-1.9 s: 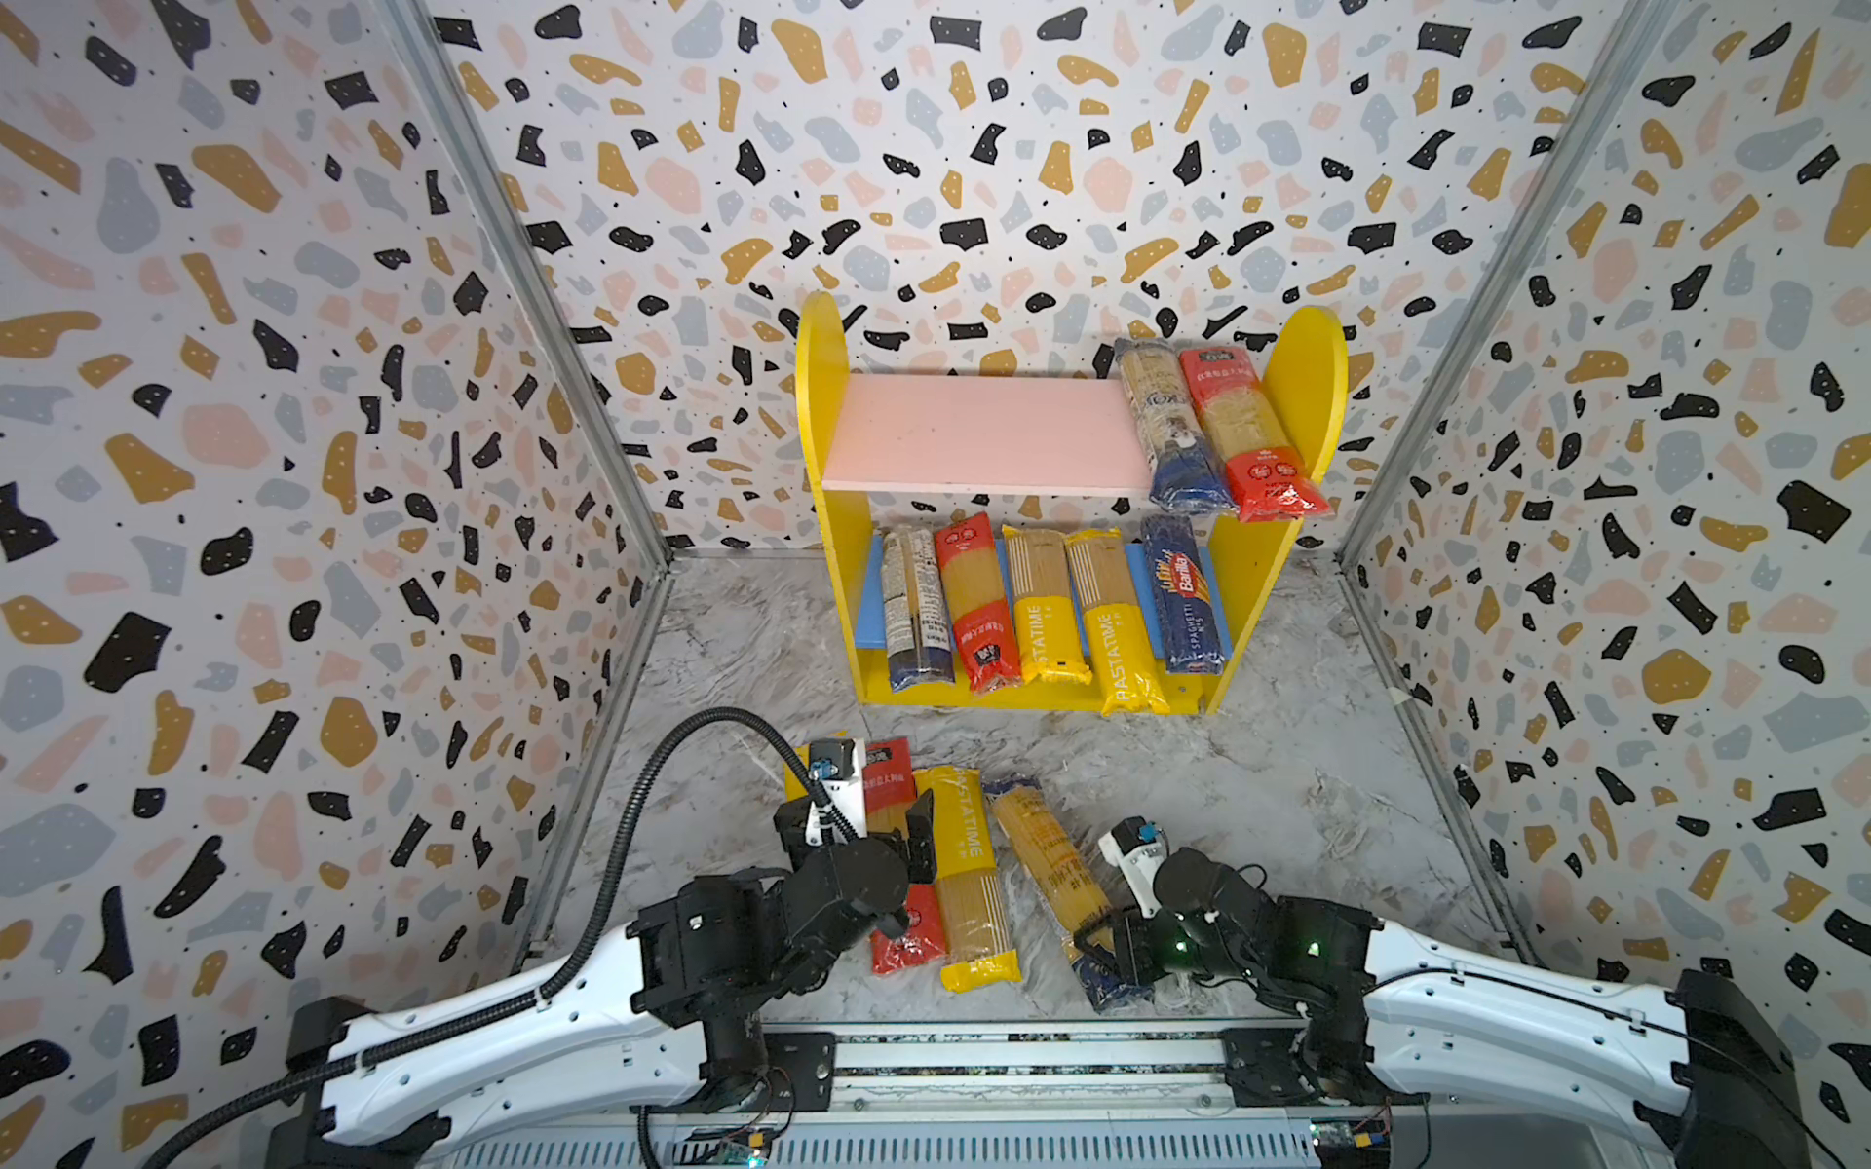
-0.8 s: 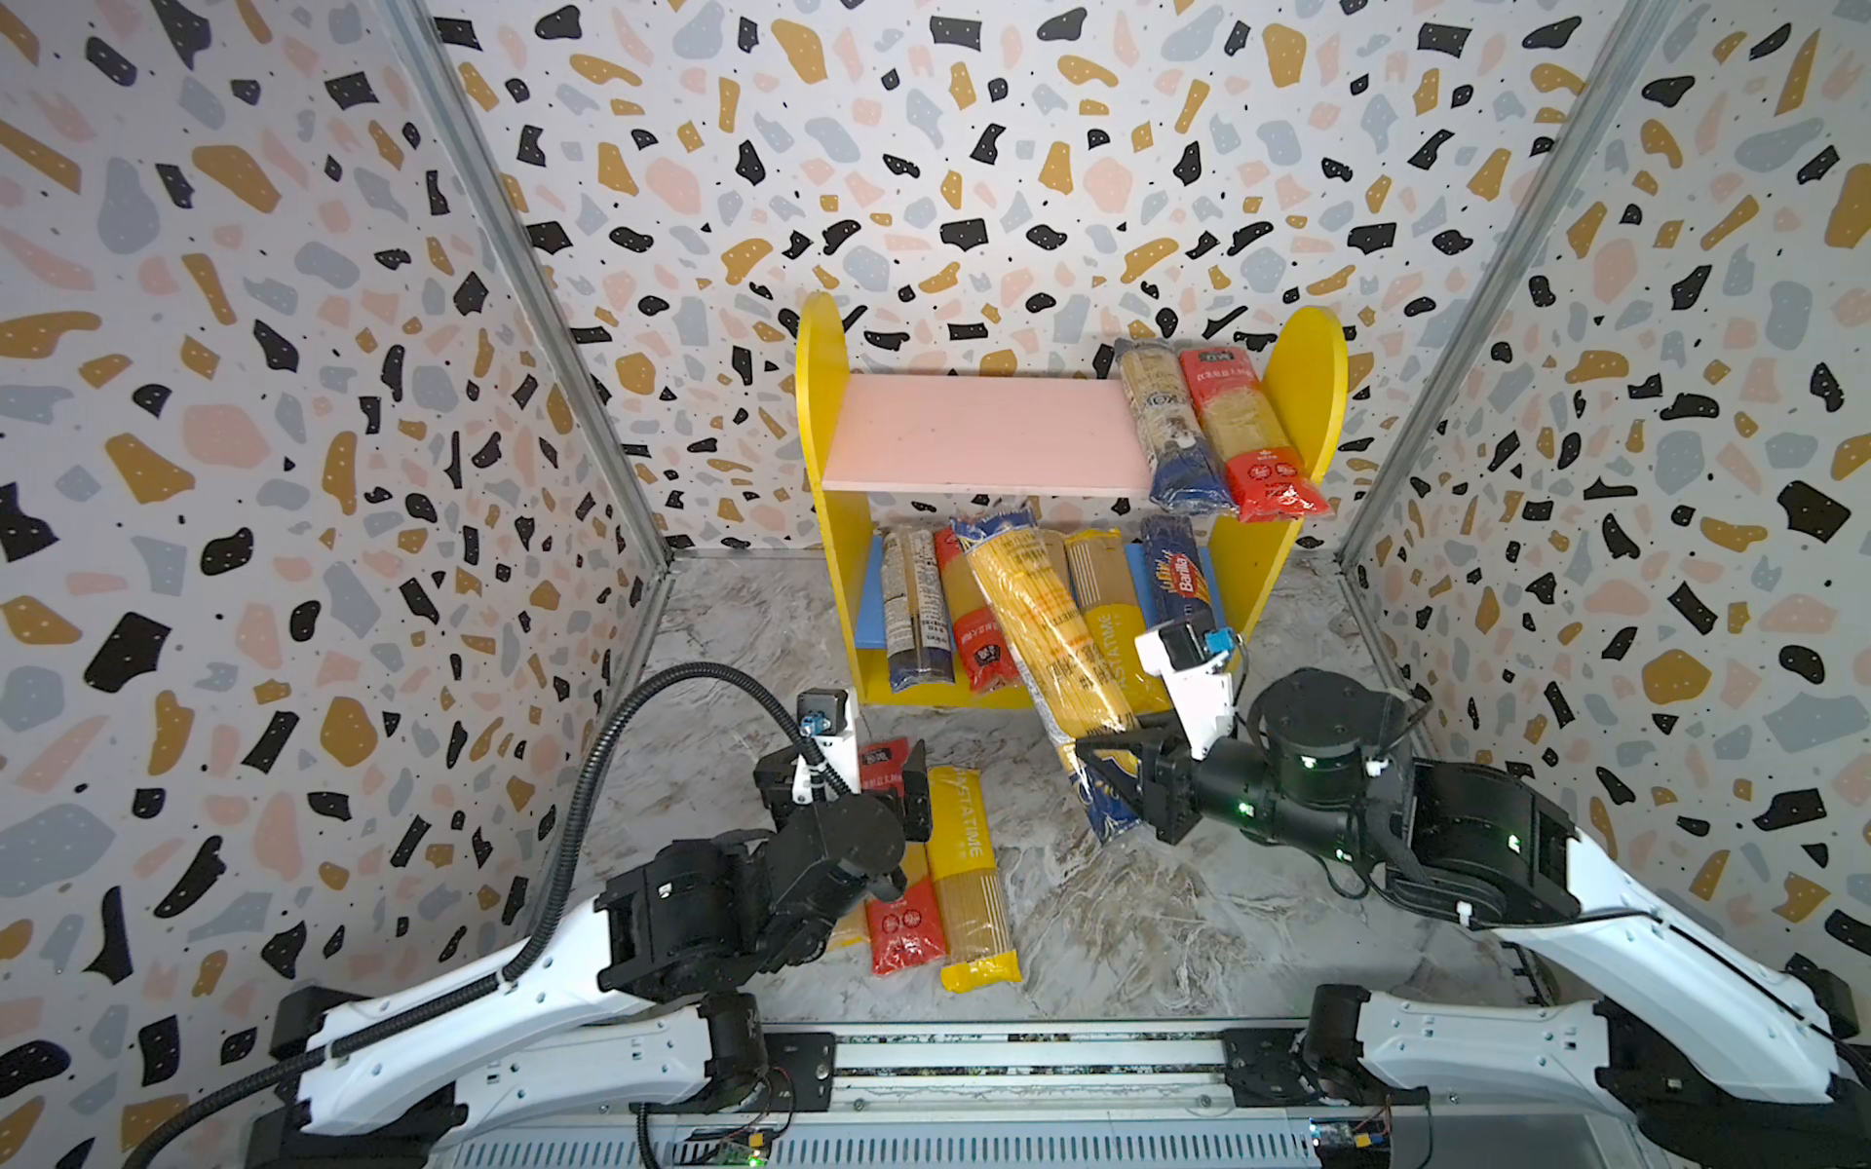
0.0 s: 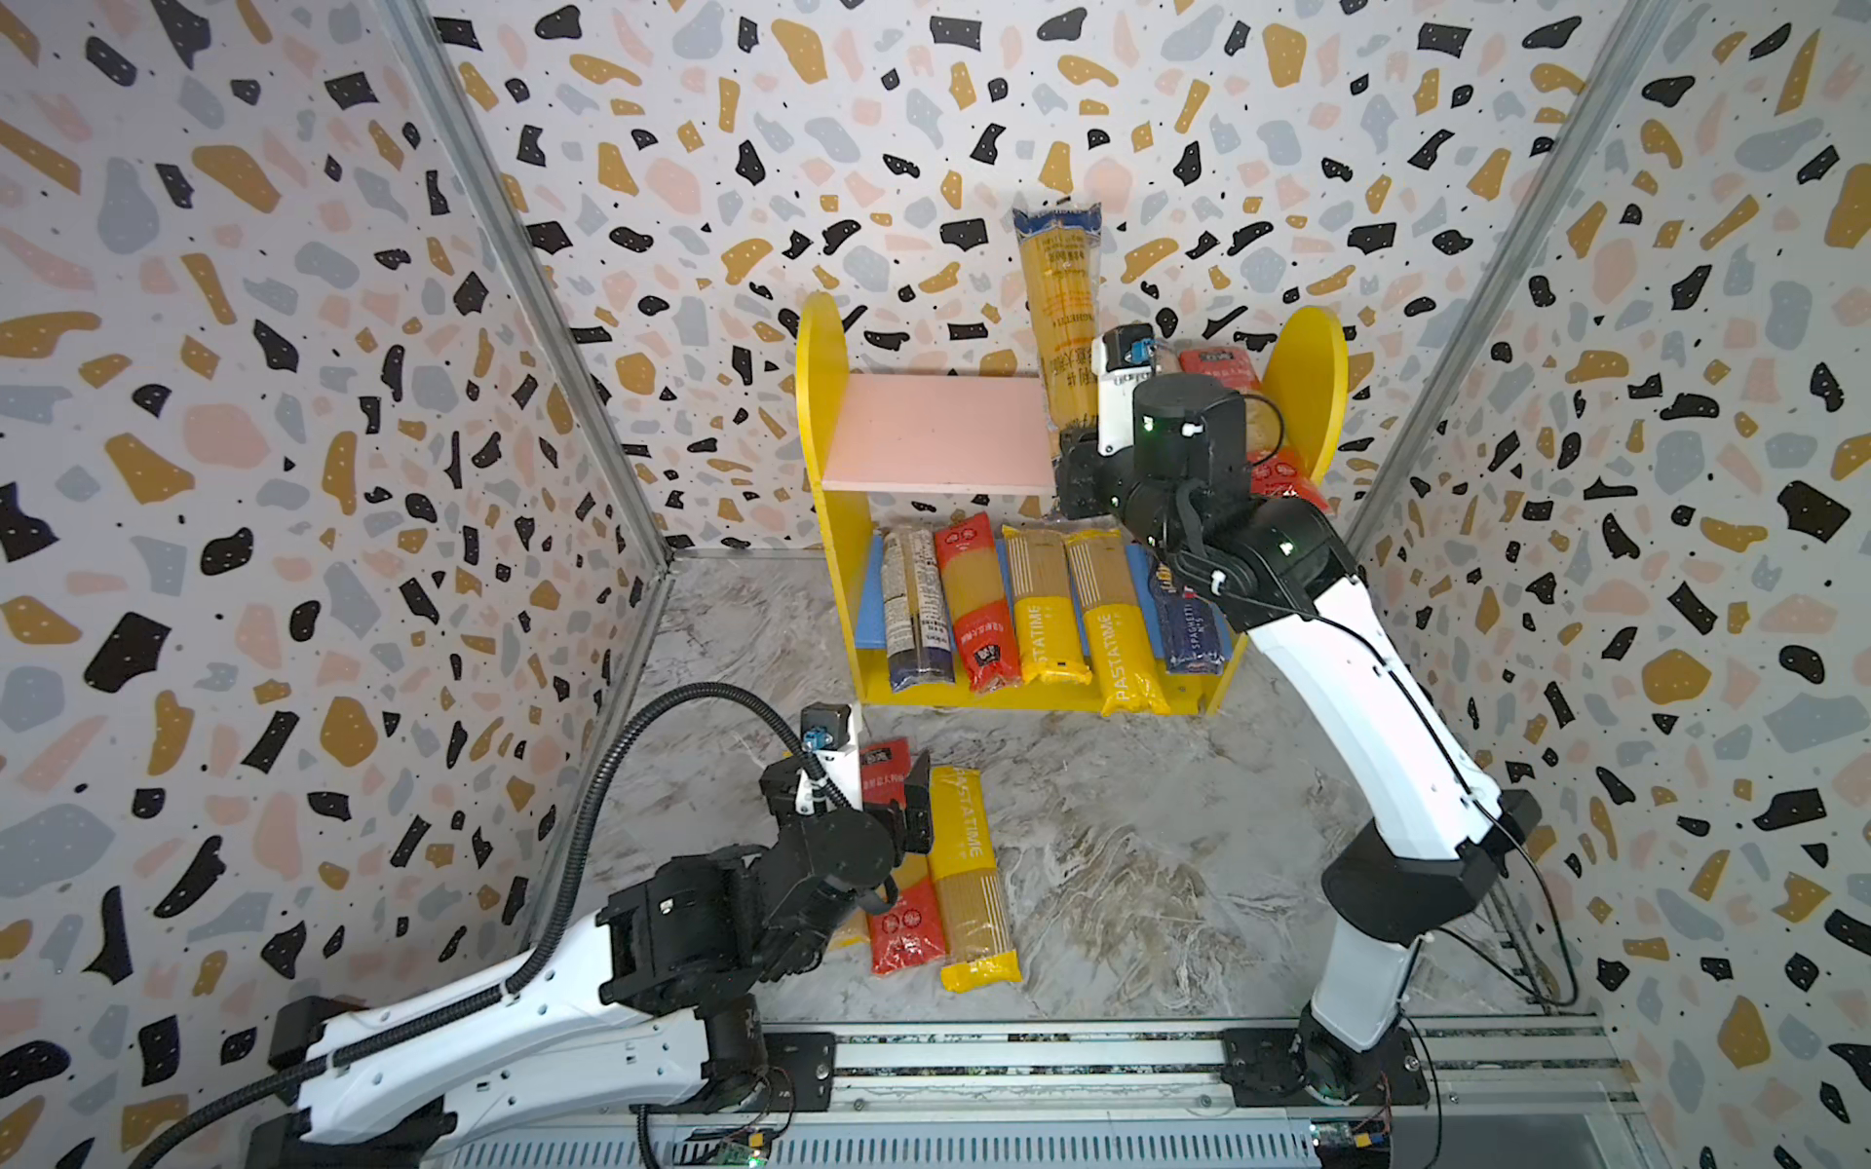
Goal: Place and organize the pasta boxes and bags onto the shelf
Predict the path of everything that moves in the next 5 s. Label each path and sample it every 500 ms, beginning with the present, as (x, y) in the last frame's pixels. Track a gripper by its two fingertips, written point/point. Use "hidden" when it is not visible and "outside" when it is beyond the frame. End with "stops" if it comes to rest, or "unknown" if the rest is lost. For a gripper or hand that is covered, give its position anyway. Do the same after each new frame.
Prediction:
blue-ended spaghetti bag: (1067, 354) (1110, 373) (1102, 399) (1096, 433) stops
robot's left gripper: (833, 746)/(926, 755) (836, 745)/(930, 755) (836, 744)/(929, 754) (823, 746)/(916, 753) (808, 773)/(899, 776) (796, 781)/(886, 783) stops
robot's right gripper: (1063, 434)/(1085, 432) (1101, 437)/(1121, 436) (1092, 428)/(1137, 428) (1058, 426)/(1107, 423) (1003, 657)/(1074, 623) (1015, 897)/(1079, 857) (965, 961)/(1028, 923) (946, 960)/(1007, 926) (934, 943)/(995, 912) (976, 941)/(1036, 913) (997, 929)/(1058, 903)

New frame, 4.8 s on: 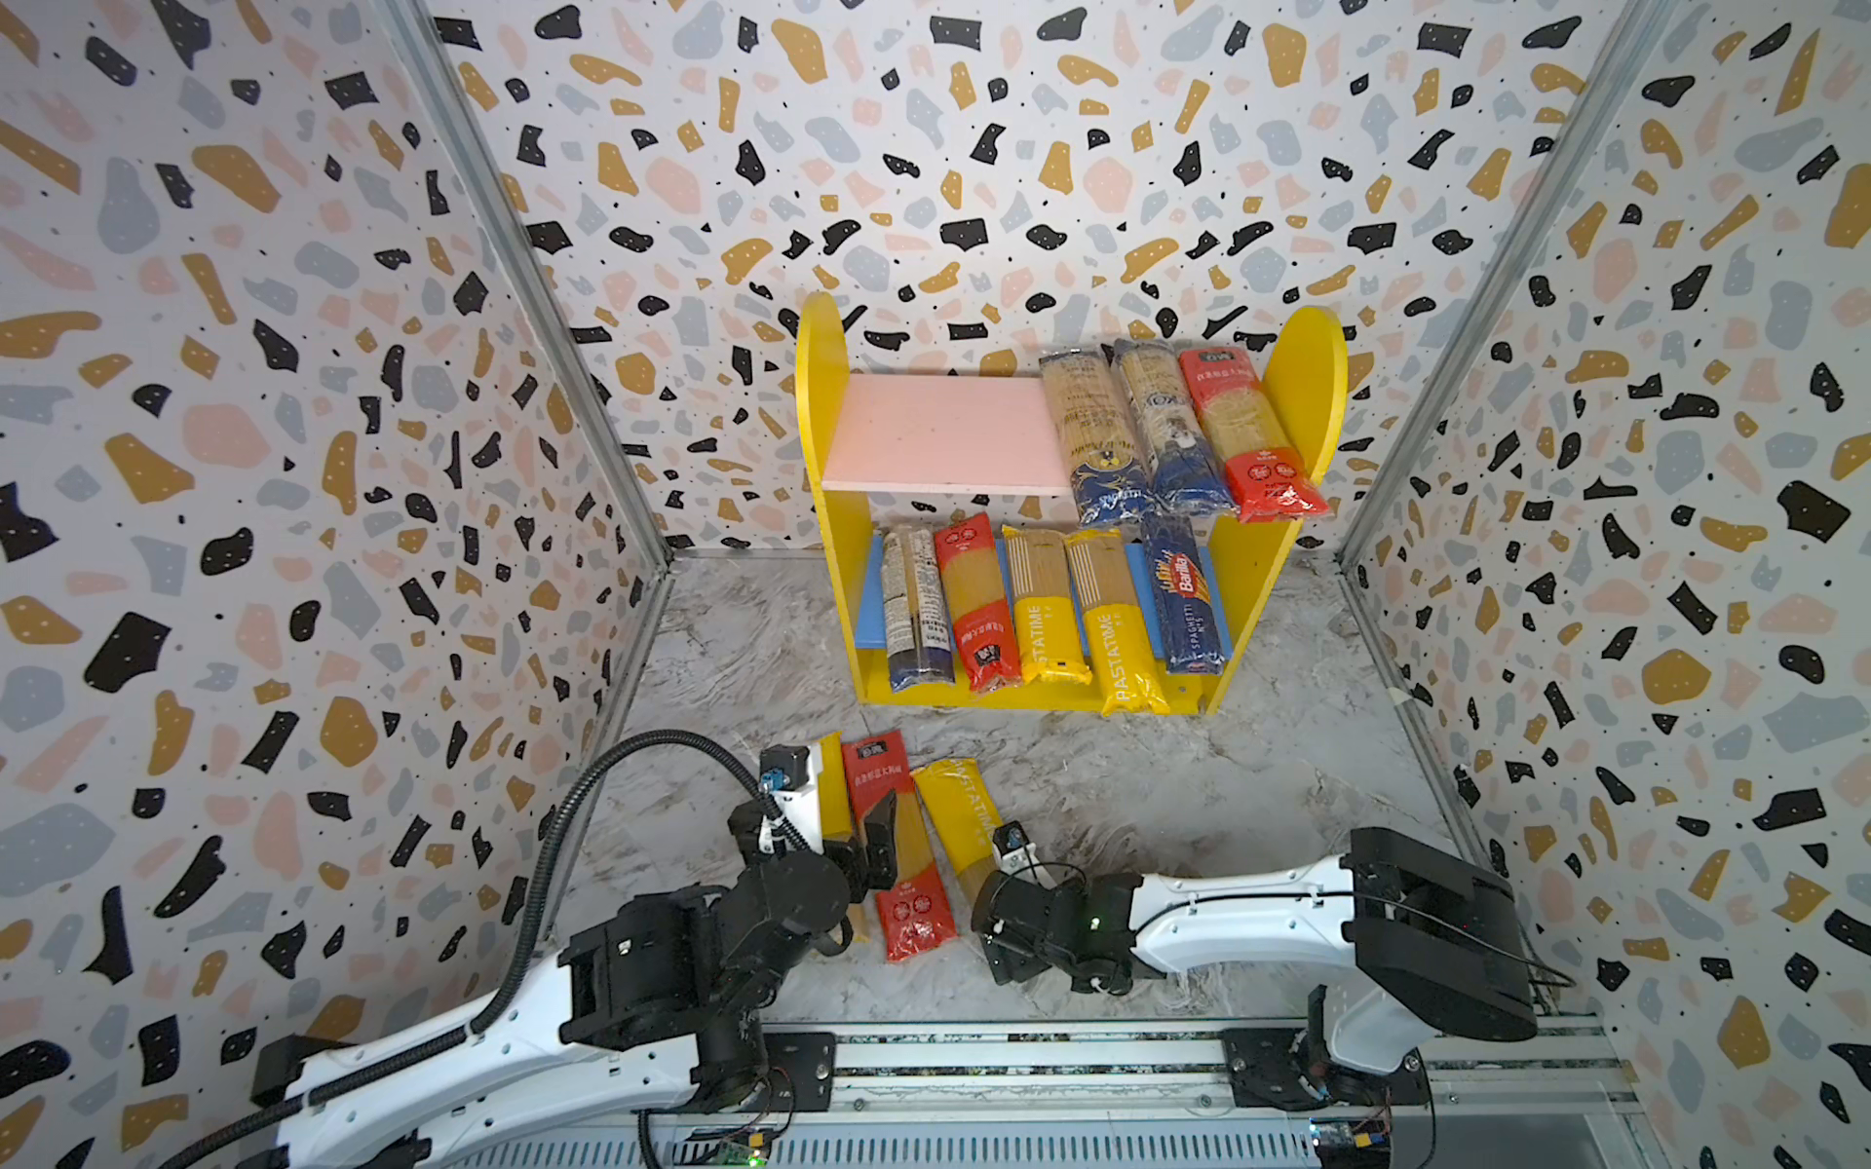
yellow spaghetti bag: (976, 862) (979, 859) (979, 859) (980, 859) (983, 858) (998, 863) (1029, 894) (1035, 871) (1055, 748) (977, 546) (942, 350)
robot's left gripper: (806, 786)/(895, 793) (809, 782)/(899, 791) (810, 777)/(900, 786) (812, 770)/(904, 781) (823, 764)/(915, 778) (809, 763)/(902, 772) (806, 766)/(899, 772) (807, 758)/(901, 763) (793, 740)/(890, 741) (778, 732)/(876, 732) (759, 737)/(855, 735)
robot's right gripper: (991, 935)/(1053, 909) (997, 927)/(1059, 900) (991, 921)/(1053, 894) (981, 913)/(1044, 885) (984, 894)/(1024, 877) (996, 894)/(1016, 887) (1033, 930)/(1053, 922) (1046, 910)/(1063, 900) (1073, 801)/(1092, 788) (1005, 629)/(1032, 614) (941, 417)/(972, 408)

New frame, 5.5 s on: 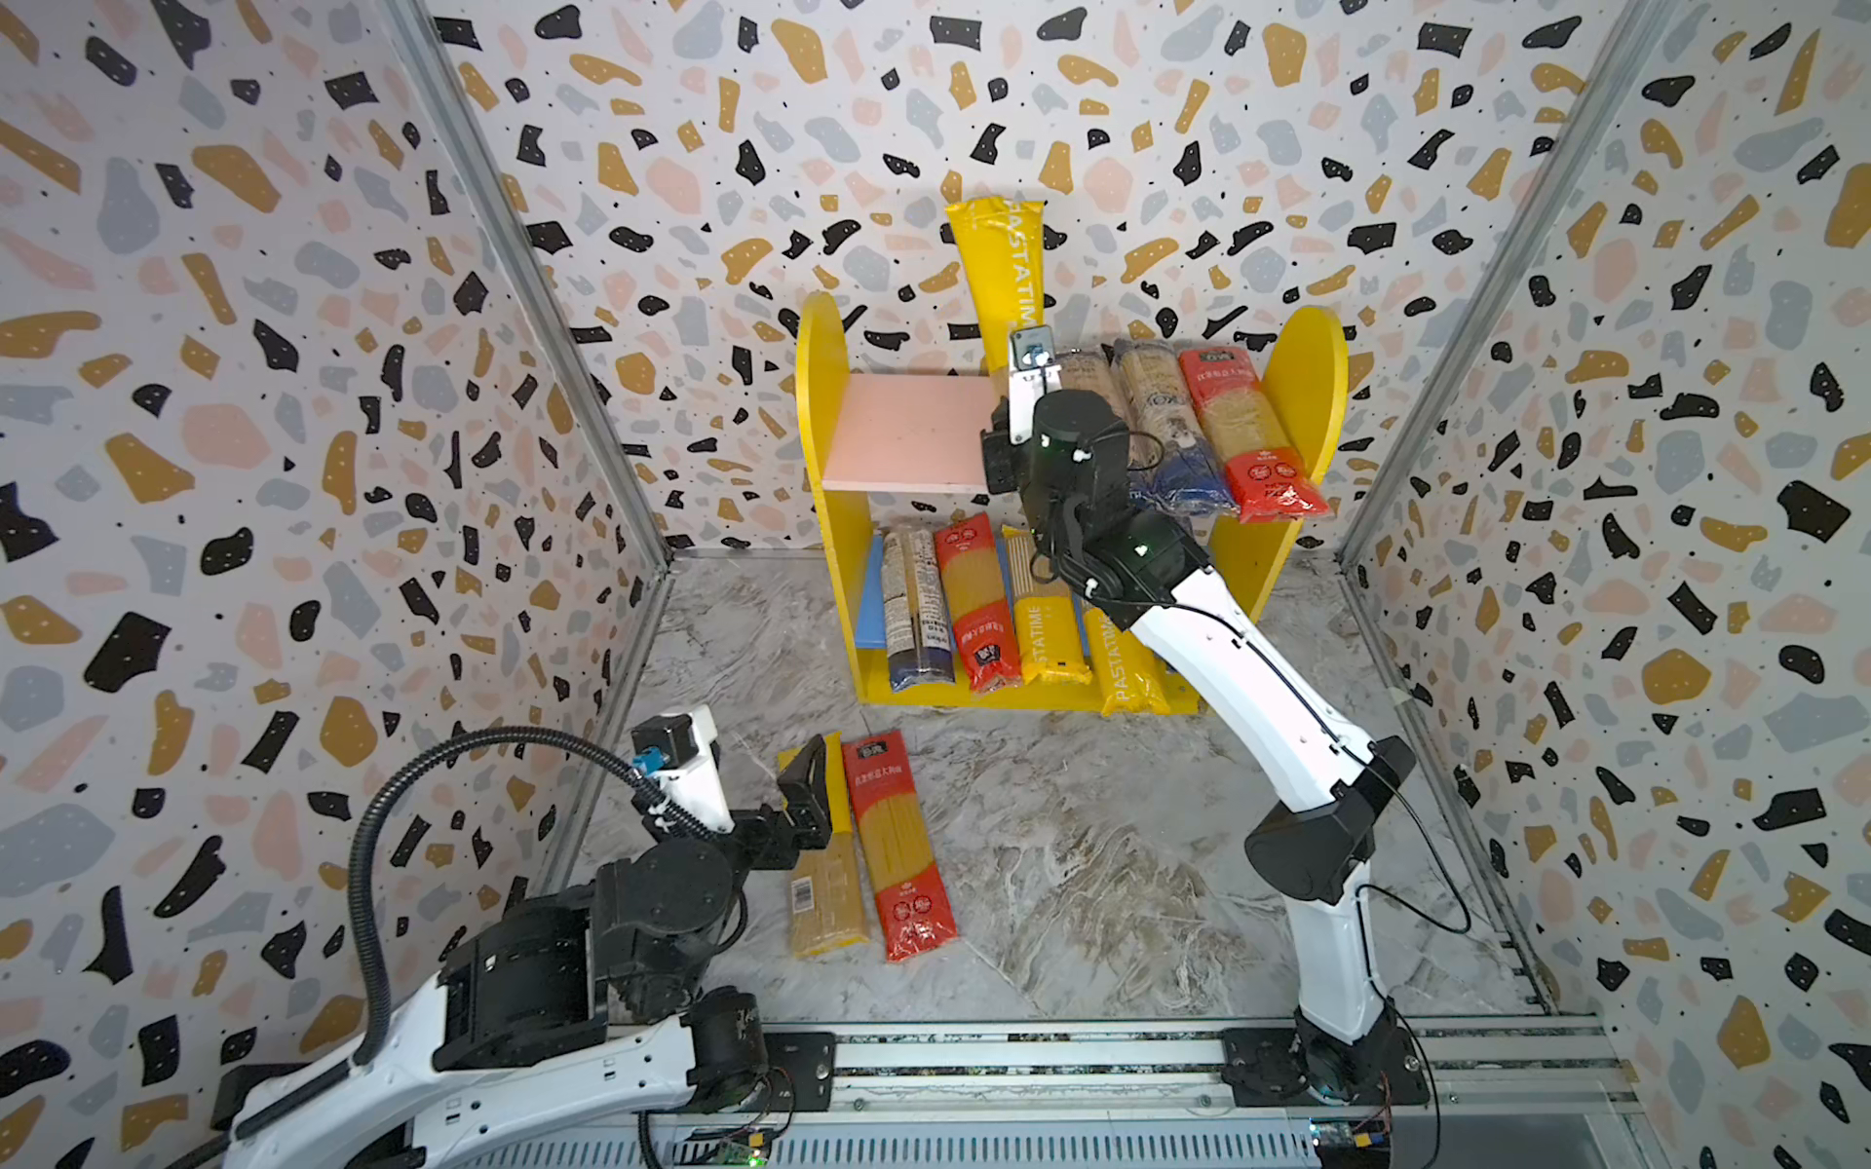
yellow spaghetti bag: (1011, 348) (1032, 349) (1029, 359) (1023, 411) (1020, 430) stops
robot's left gripper: (730, 744)/(826, 739) (741, 740)/(839, 737) (740, 741)/(838, 738) (732, 742)/(829, 738) (732, 747)/(828, 742) (760, 769)/(853, 764) (759, 791)/(848, 778) (809, 844)/(892, 834) (776, 890)/(849, 858) (785, 882)/(859, 856) (796, 877)/(869, 855)
robot's right gripper: (1001, 399)/(1029, 394) (1019, 400)/(1047, 396) (1017, 411)/(1044, 408) (1019, 384)/(1073, 382) (981, 387)/(1070, 378) (1001, 638)/(1086, 607) (997, 835)/(1068, 805) (1031, 866)/(1101, 841) (1080, 866)/(1147, 844) (1097, 866)/(1170, 843) (1099, 864)/(1172, 842)

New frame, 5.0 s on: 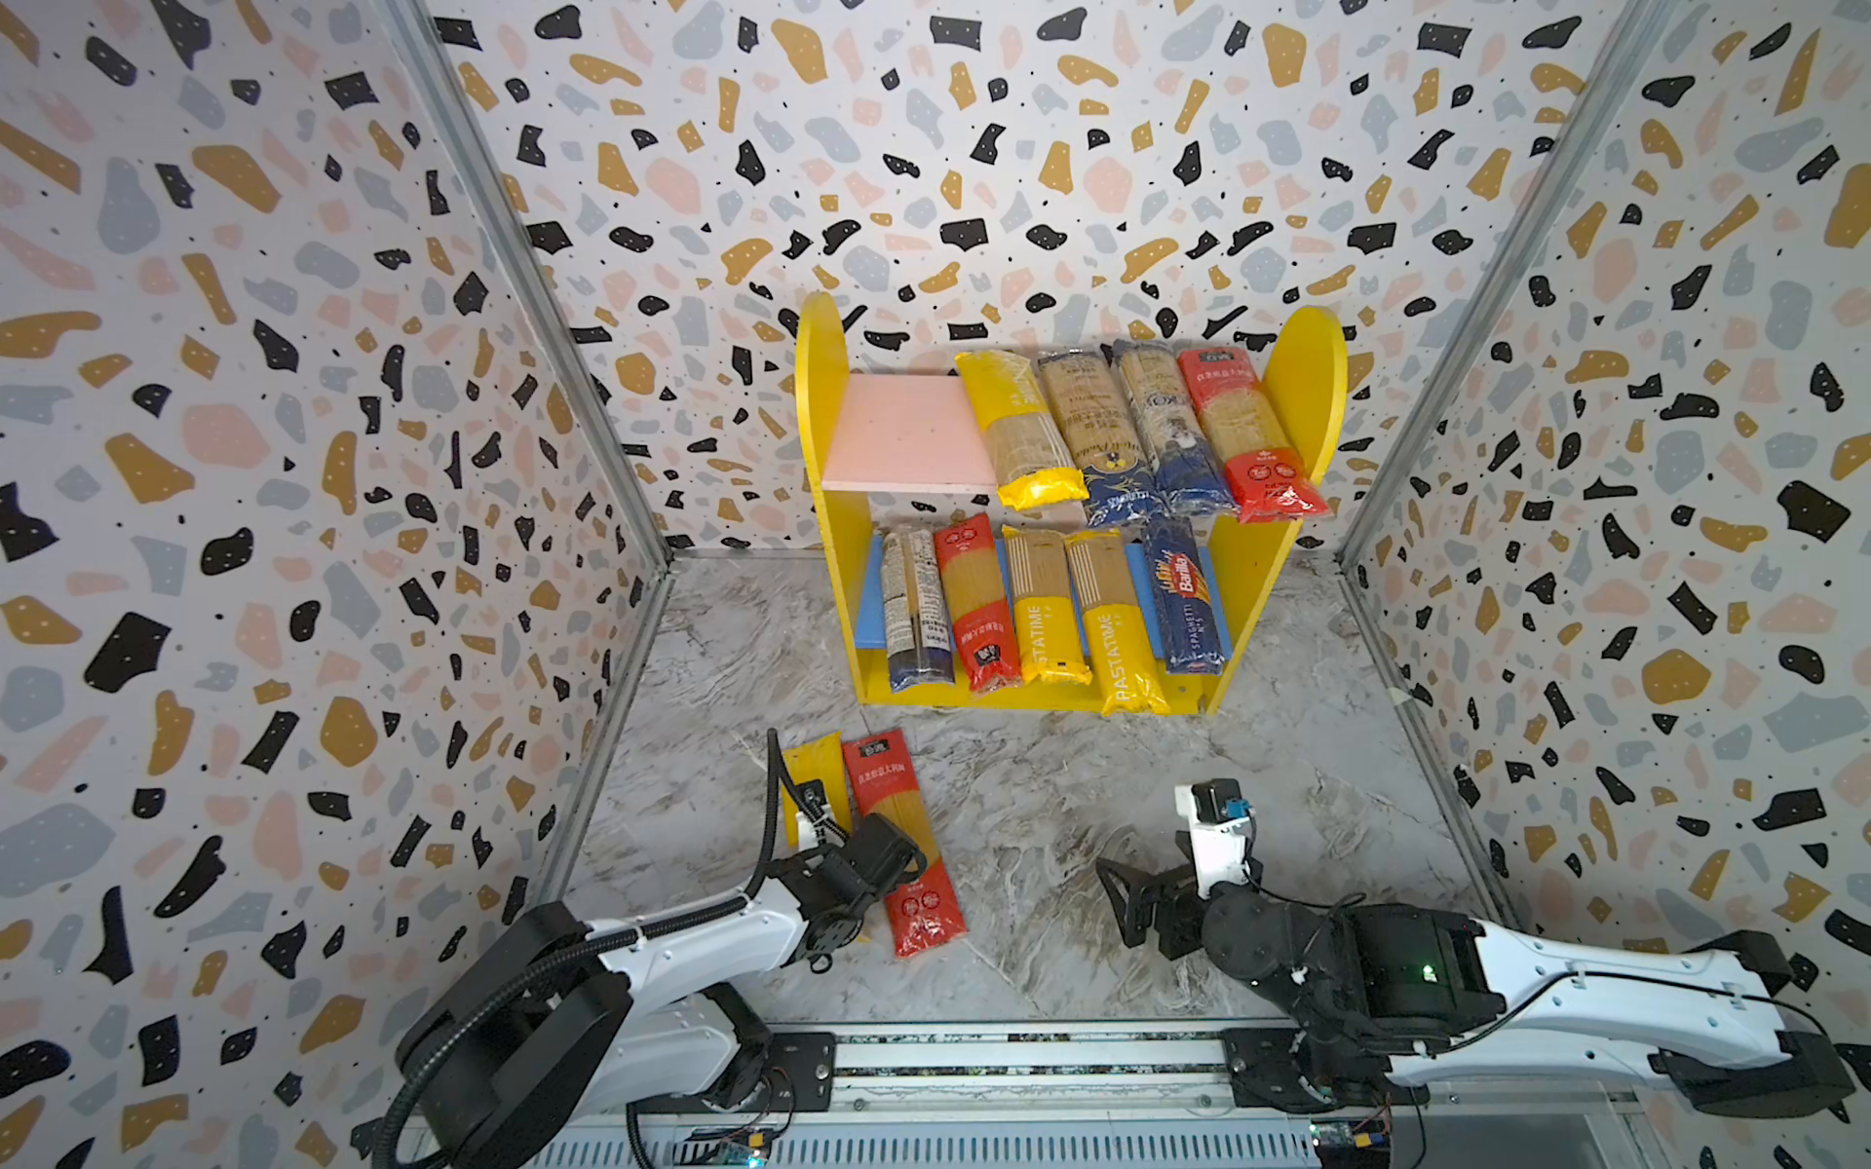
yellow spaghetti bag: (824, 845) (836, 824) (833, 839) (857, 805) (865, 807) (887, 790) (918, 734) (901, 613) (928, 495) (919, 432) (901, 424)
robot's left gripper: (798, 876)/(870, 855) (840, 849)/(856, 845) (831, 862)/(846, 859) (860, 815)/(876, 813) (864, 820)/(880, 821) (881, 820)/(896, 823) (900, 755)/(916, 760) (882, 655)/(900, 660) (911, 533)/(933, 537) (905, 473)/(925, 476) (889, 457)/(907, 460)
robot's right gripper: (1100, 863)/(1173, 841) (1104, 859)/(1178, 835) (1096, 858)/(1169, 831) (1099, 849)/(1172, 822) (1102, 826)/(1175, 798) (1108, 822)/(1181, 792) (1132, 795)/(1207, 766) (1130, 775)/(1209, 743) (1116, 731)/(1200, 691) (1030, 674)/(1123, 618) (1025, 620)/(1121, 577)

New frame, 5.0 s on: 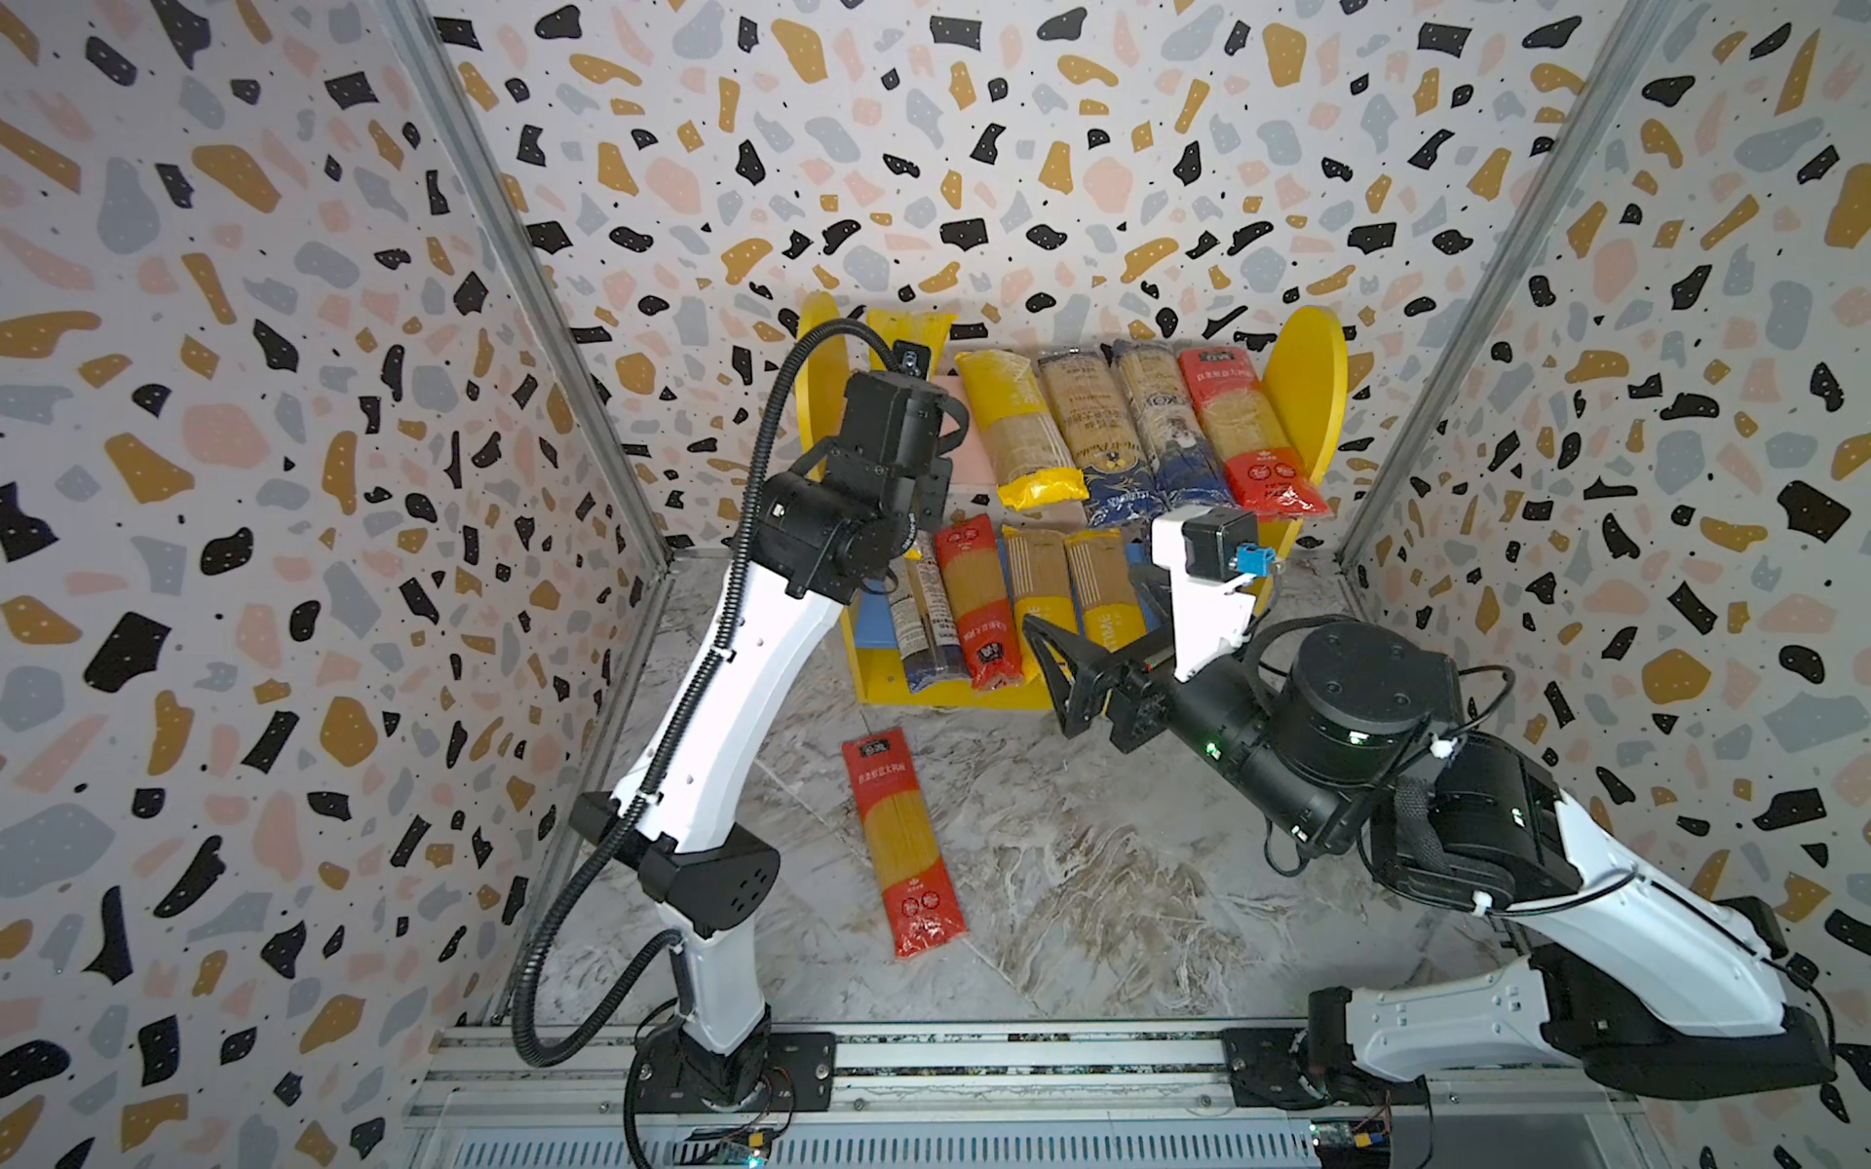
robot's left gripper: (889, 457)/(907, 460) (861, 428)/(878, 431) (845, 402)/(894, 407) (829, 404)/(893, 407) (833, 625)/(905, 628) (818, 799)/(890, 792) (864, 862)/(940, 855) (861, 886)/(935, 876) (878, 877)/(952, 868) (913, 859)/(939, 856) (895, 884)/(917, 885)
robot's right gripper: (1024, 620)/(1121, 577) (1047, 588)/(1140, 558) (1048, 587)/(1136, 558) (1049, 604)/(1134, 576) (1106, 649)/(1186, 623) (1103, 702)/(1180, 675) (1129, 709)/(1202, 683) (1149, 718)/(1221, 693) (1168, 720)/(1241, 697) (1181, 719)/(1256, 696) (1158, 718)/(1234, 694)

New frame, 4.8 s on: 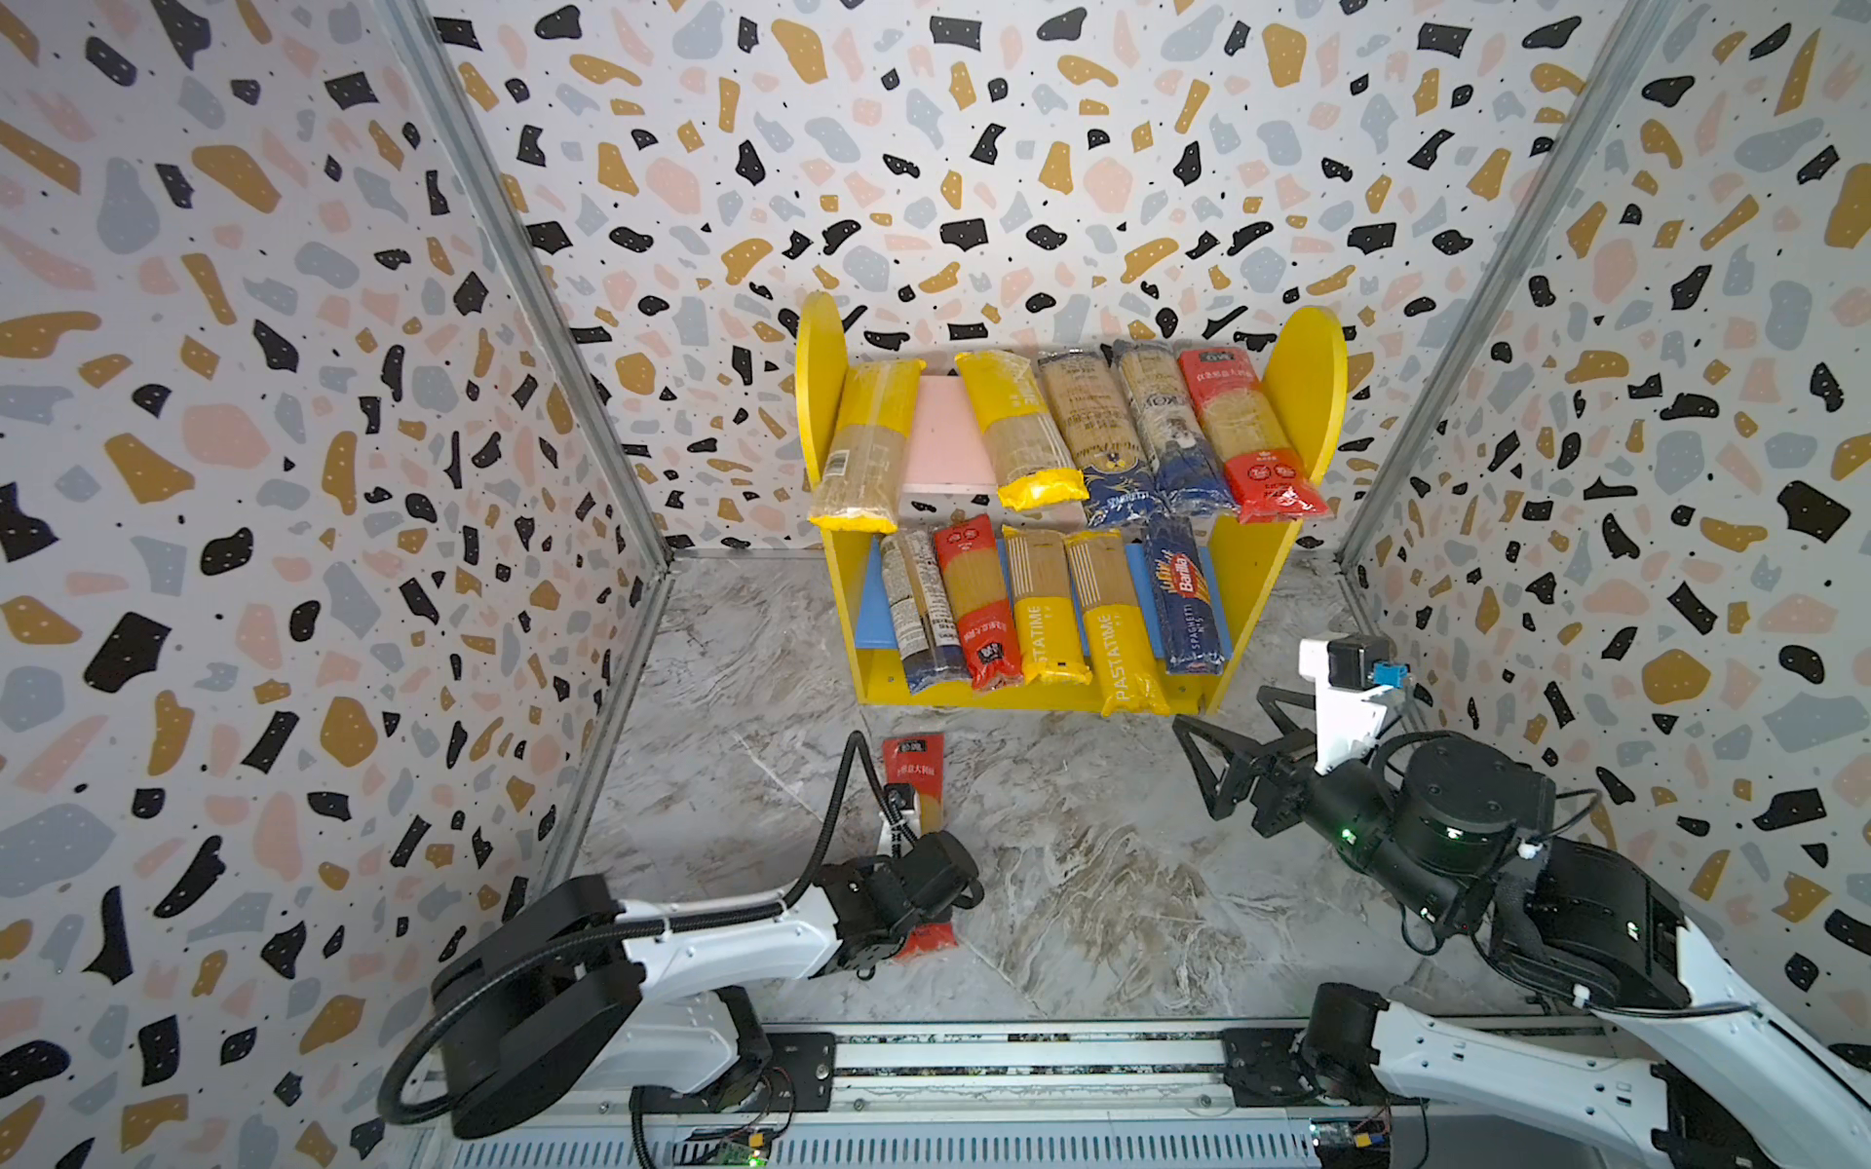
red spaghetti bag: (918, 842) (916, 833) (917, 818) (921, 787) (930, 709) (939, 615) (953, 430) (970, 398) (945, 386) (961, 387) (989, 392)
robot's left gripper: (912, 868)/(936, 867) (895, 873)/(915, 875) (904, 834)/(923, 839) (908, 805)/(927, 812) (902, 763)/(922, 772) (906, 660)/(927, 669) (966, 472)/(991, 476) (970, 432)/(987, 427) (954, 415)/(967, 405) (971, 438)/(981, 425) (1015, 414)/(1020, 399)
robot's right gripper: (1172, 719)/(1248, 696) (1140, 716)/(1216, 691) (1171, 663)/(1252, 640) (1149, 650)/(1234, 624) (1170, 626)/(1256, 602) (1163, 619)/(1250, 595) (1190, 612)/(1276, 589) (1232, 609)/(1321, 590) (1236, 603)/(1332, 585) (1244, 607)/(1340, 591) (1277, 612)/(1368, 600)

